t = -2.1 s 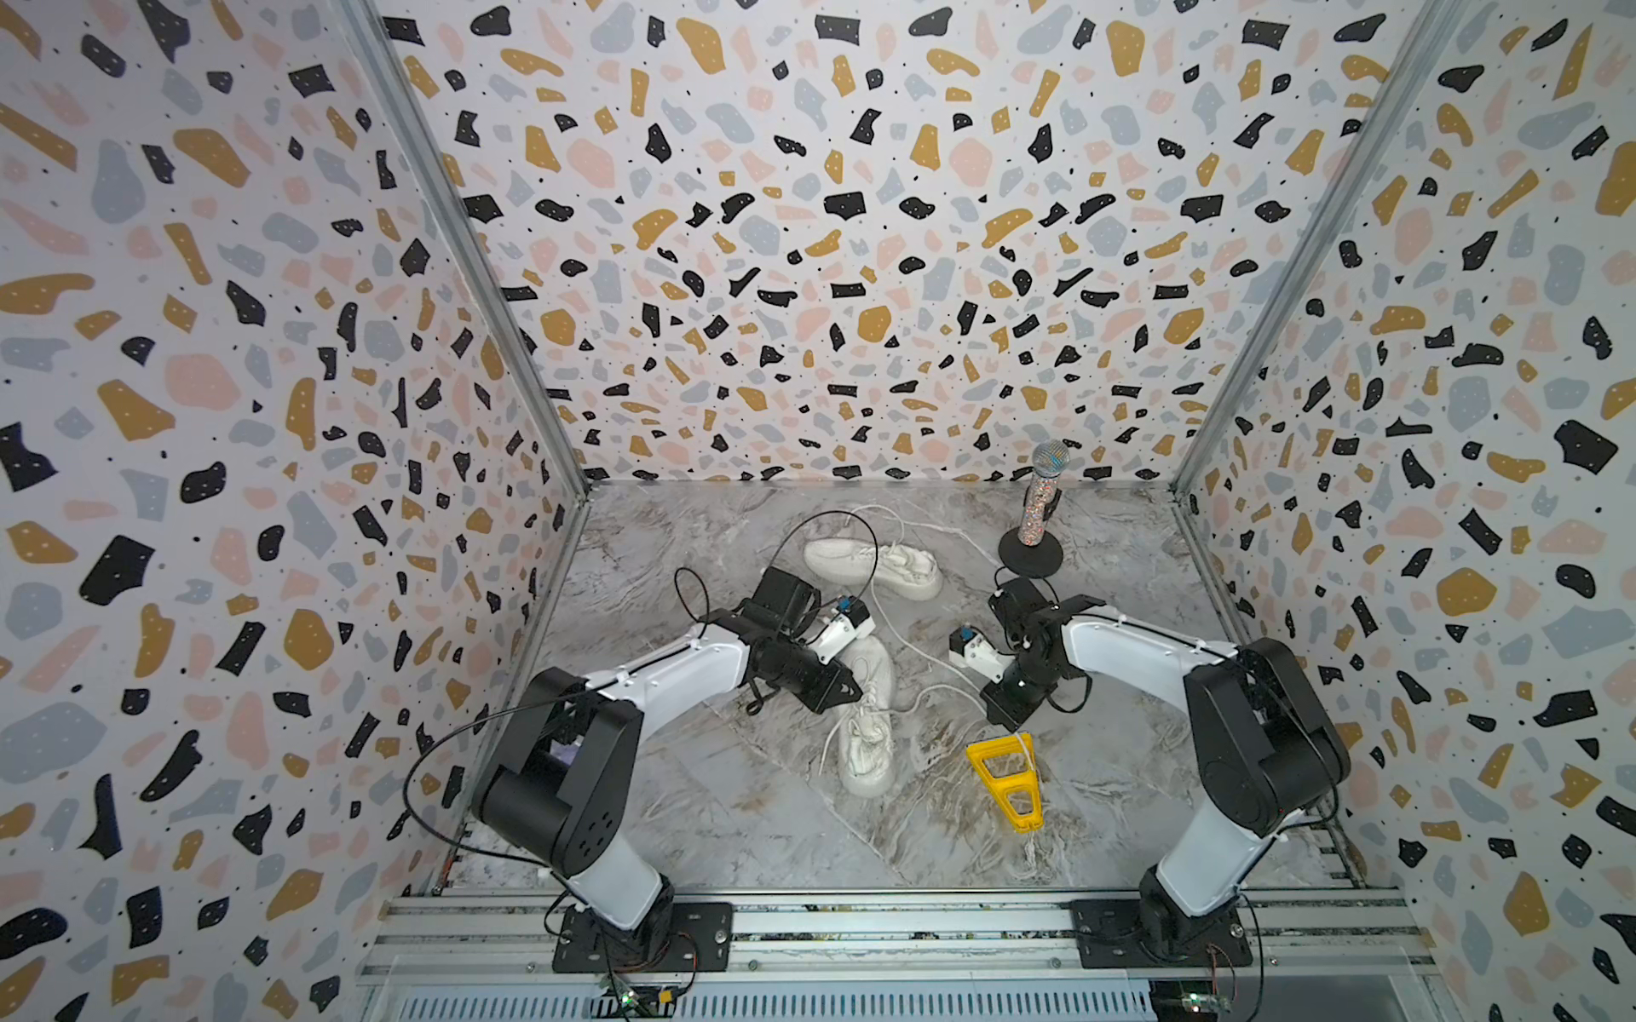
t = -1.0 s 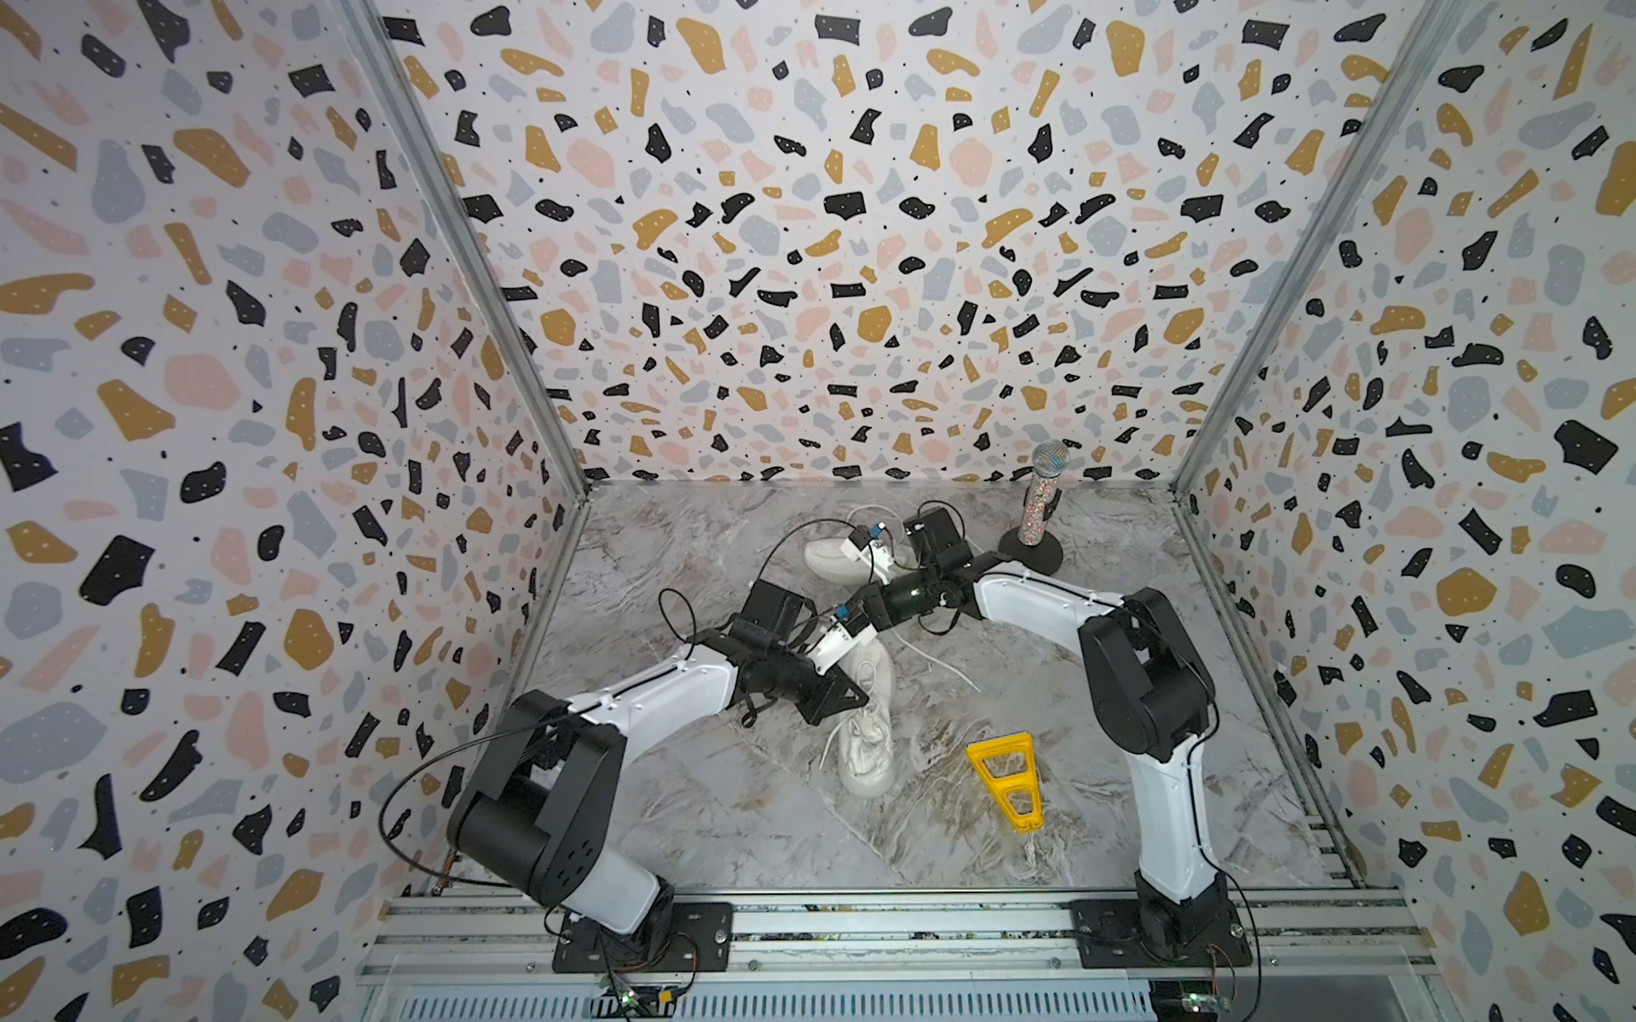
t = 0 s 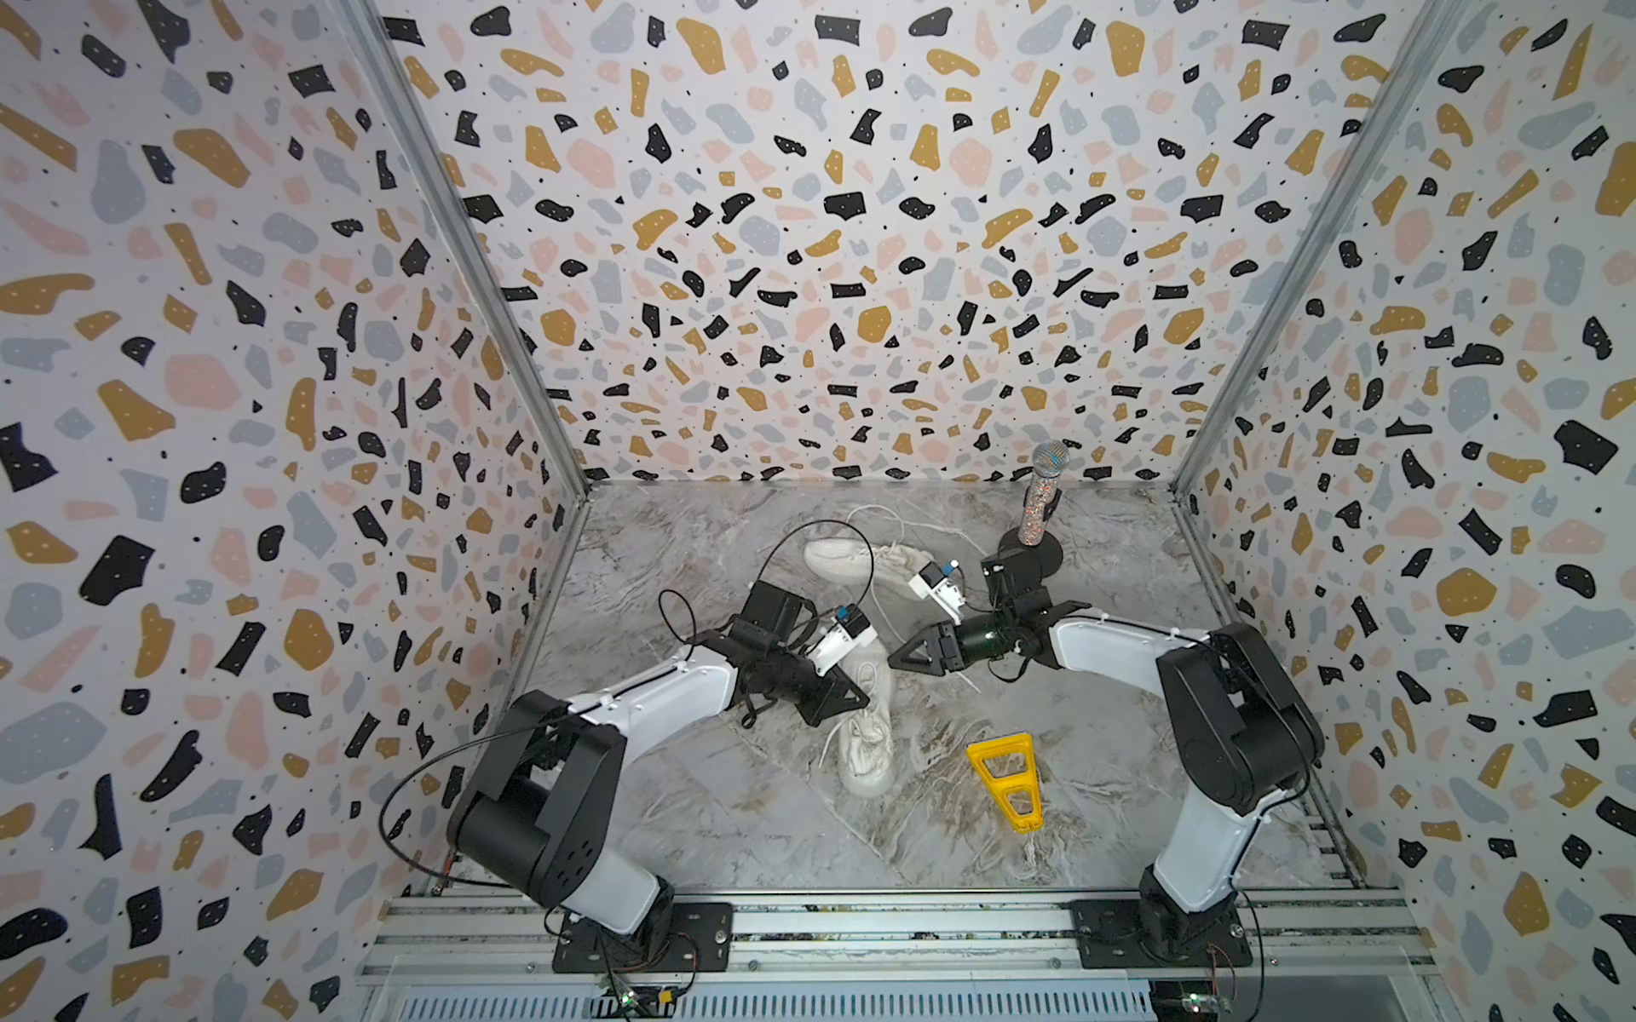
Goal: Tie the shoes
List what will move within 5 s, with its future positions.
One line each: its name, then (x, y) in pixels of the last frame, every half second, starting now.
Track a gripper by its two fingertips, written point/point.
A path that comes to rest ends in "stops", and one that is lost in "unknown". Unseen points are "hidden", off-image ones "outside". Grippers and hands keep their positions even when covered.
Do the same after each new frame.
left gripper: (869, 698)/(864, 703) (869, 698)/(864, 703) (869, 698)/(864, 703) (866, 696)/(861, 702) (838, 675)/(832, 684) (813, 655)/(804, 664) (816, 664)/(806, 672) (806, 653)/(795, 660) (808, 638)/(800, 646) (833, 661)/(827, 668) (859, 683)/(853, 691)
right gripper: (887, 659)/(889, 664) (856, 663)/(858, 668) stops

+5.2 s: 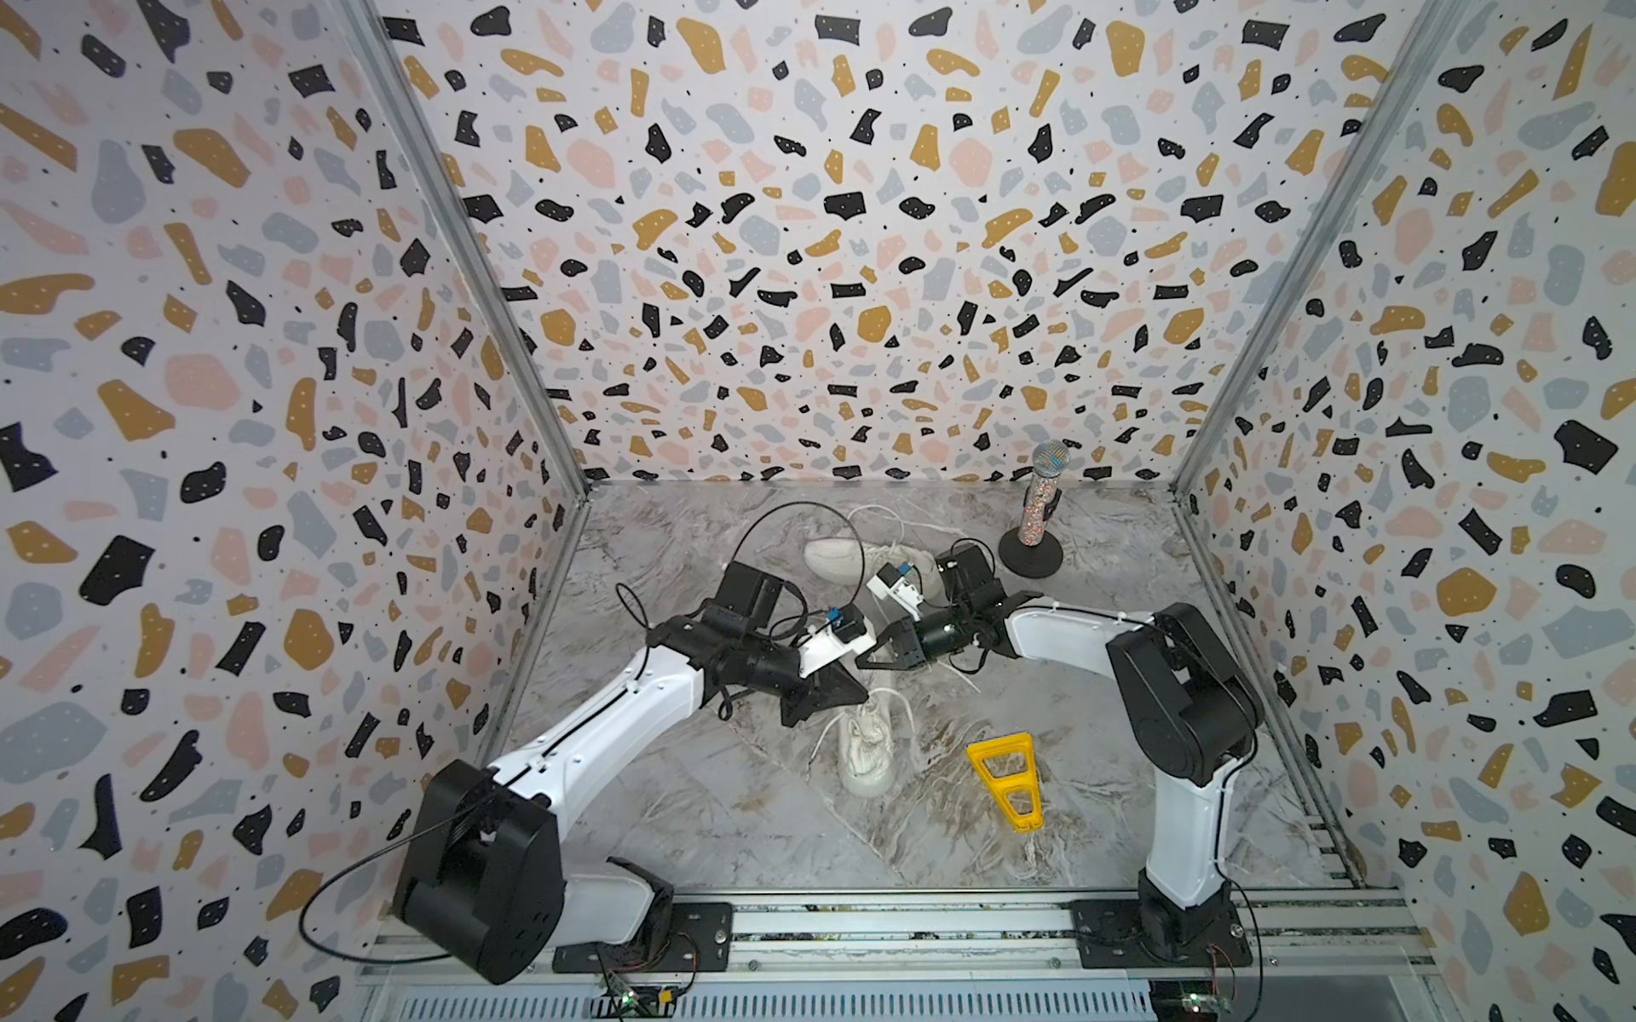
left gripper: (869, 692)/(864, 700) (915, 701)/(910, 708) (934, 710)/(928, 719) (906, 710)/(899, 721) (854, 688)/(849, 698) (867, 677)/(862, 687) (869, 685)/(864, 694) stops

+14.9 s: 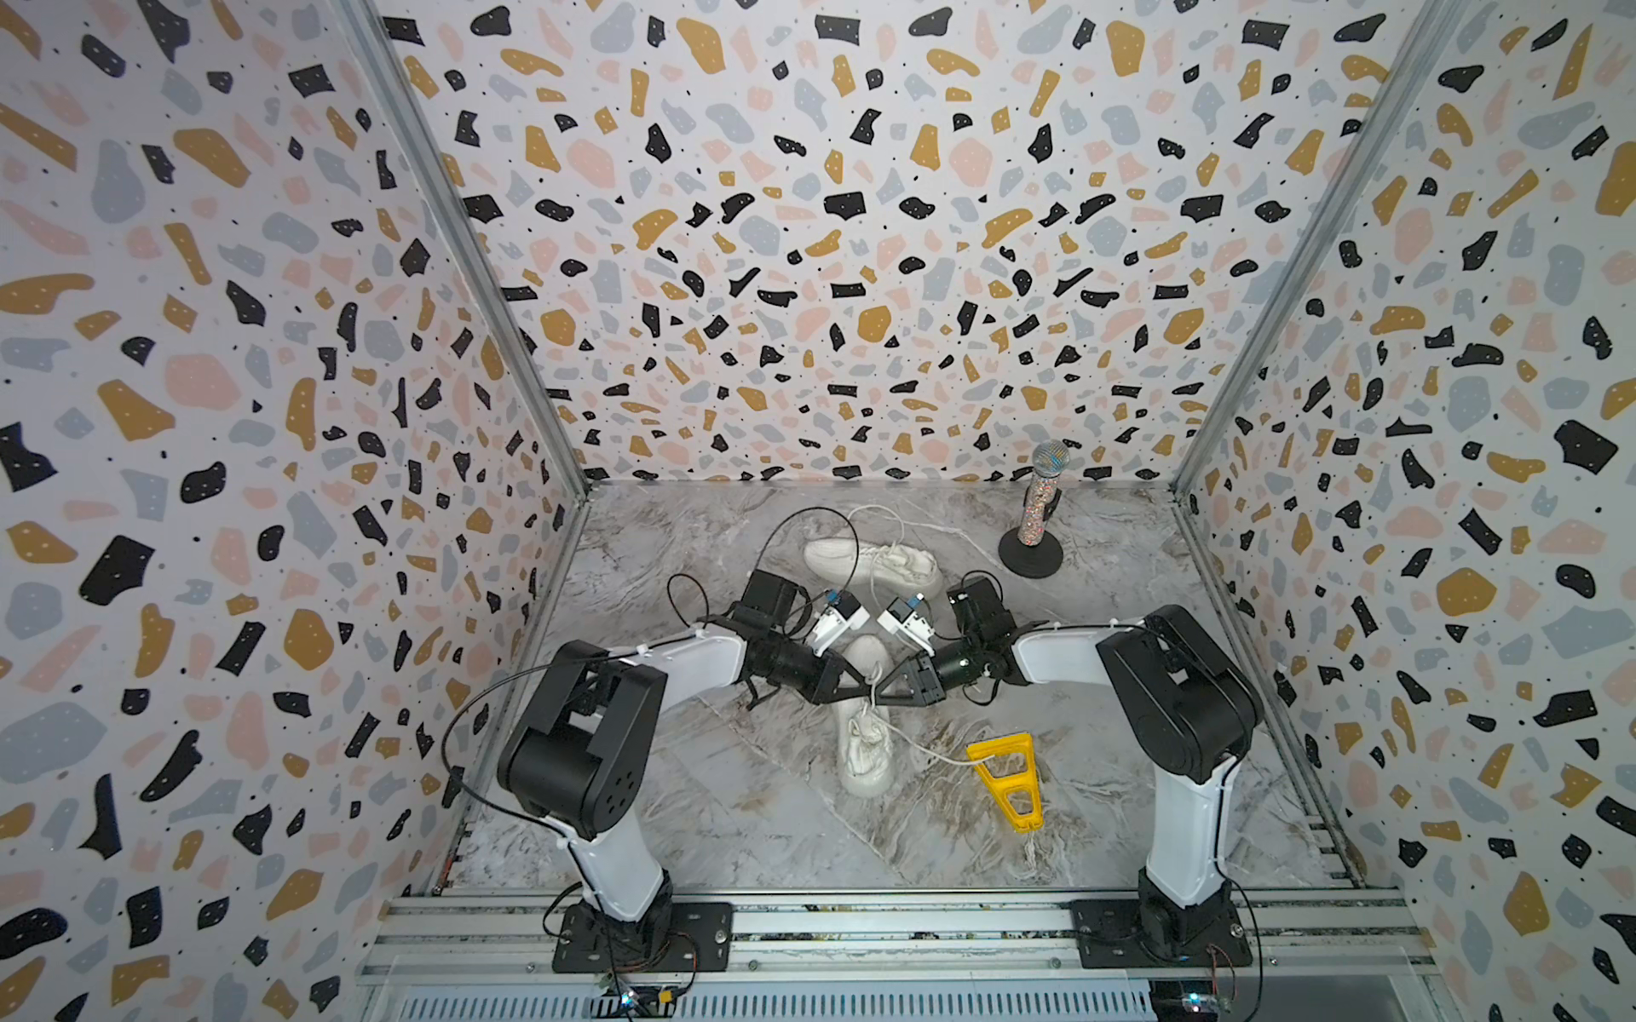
left gripper: (874, 687)/(869, 695) (874, 683)/(869, 691) (872, 682)/(867, 690) (871, 680)/(866, 689) (874, 681)/(868, 692) (885, 684)/(877, 695) (891, 675)/(885, 684) (889, 670)/(883, 677) (871, 678)/(866, 683) (852, 692)/(847, 697) (837, 703)/(832, 708)
right gripper: (867, 695)/(869, 703) (867, 695)/(869, 703) (869, 693)/(871, 701) (872, 692)/(874, 700) (872, 692)/(874, 700) (872, 692)/(874, 700) (872, 692)/(874, 700) (873, 694)/(875, 701) (877, 700)/(880, 705) (887, 707)/(889, 712) (898, 716)/(901, 721)

